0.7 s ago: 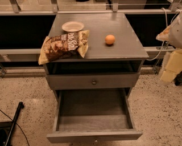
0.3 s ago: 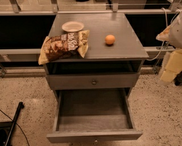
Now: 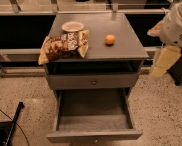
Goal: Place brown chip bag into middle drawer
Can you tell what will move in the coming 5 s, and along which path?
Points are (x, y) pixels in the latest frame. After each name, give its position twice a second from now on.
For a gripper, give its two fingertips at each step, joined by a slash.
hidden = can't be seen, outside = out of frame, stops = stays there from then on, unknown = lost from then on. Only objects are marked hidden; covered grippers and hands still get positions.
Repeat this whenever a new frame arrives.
brown chip bag: (64, 47) (64, 47) (64, 47) (64, 47) (64, 47) (64, 47) (63, 45) (60, 43) (60, 45) (66, 57) (76, 77)
robot gripper with yellow fingers: (153, 79)/(148, 33) (112, 65)/(107, 22) (95, 61)/(89, 20) (89, 62)/(84, 23) (82, 61)/(78, 27) (75, 60)/(73, 31) (71, 55)/(69, 33) (67, 47)/(66, 35) (67, 47)/(66, 36) (74, 58)/(73, 46) (82, 79)/(82, 68)

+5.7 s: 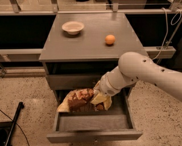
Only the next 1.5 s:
brown chip bag: (85, 100) (87, 103) (91, 105) (93, 107)
robot gripper with yellow fingers: (91, 102)/(91, 93) (92, 105)/(92, 97) (96, 108)/(96, 100) (98, 110)/(97, 102)

